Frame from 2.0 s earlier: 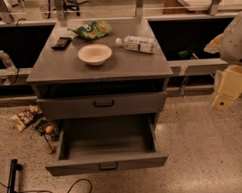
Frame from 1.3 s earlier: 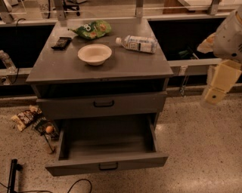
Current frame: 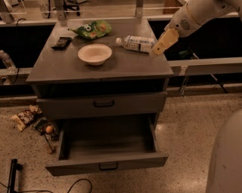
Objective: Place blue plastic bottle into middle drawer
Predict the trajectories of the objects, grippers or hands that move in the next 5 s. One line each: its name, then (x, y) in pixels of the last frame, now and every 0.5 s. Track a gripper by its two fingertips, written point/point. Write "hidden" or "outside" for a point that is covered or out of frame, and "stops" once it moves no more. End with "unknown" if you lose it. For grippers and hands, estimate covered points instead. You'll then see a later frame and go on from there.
clear plastic bottle with blue label: (137, 44) (137, 44) (137, 44) (137, 44) (137, 44) (137, 44) (137, 44) (135, 44) (133, 45) (134, 43) (137, 34)
robot gripper with yellow fingers: (152, 55)/(161, 35) (150, 52)/(160, 35) (147, 48)/(158, 35) (144, 46)/(155, 35) (143, 49)/(152, 36) (142, 53)/(150, 38) (139, 55)/(147, 38) (140, 53)/(145, 40) (141, 52)/(146, 39) (142, 48)/(147, 35) (147, 40)/(153, 25)

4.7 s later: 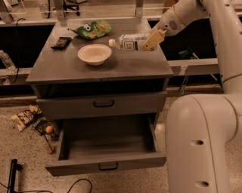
clear plastic bottle with blue label: (134, 43) (139, 30) (141, 37) (140, 56) (134, 80) (120, 95) (106, 110) (98, 130) (101, 138) (106, 144) (110, 145)
robot gripper with yellow fingers: (143, 47)/(147, 34) (150, 36)/(155, 21) (153, 46)/(159, 29) (152, 67)/(157, 49) (145, 89)/(149, 72) (131, 105)/(135, 88) (117, 120)/(121, 104) (108, 138)/(109, 122) (110, 145)/(111, 129) (115, 151)/(116, 136) (118, 151)/(118, 137)

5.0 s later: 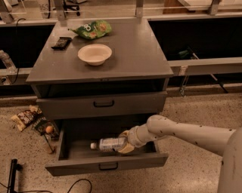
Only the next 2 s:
clear plastic bottle with blue label: (110, 145) (109, 142) (110, 142) (113, 143) (116, 145)
robot gripper with yellow fingers: (118, 151)/(118, 137) (117, 148)/(118, 134) (117, 148)/(118, 133) (119, 148)/(121, 131) (124, 149)/(128, 126)

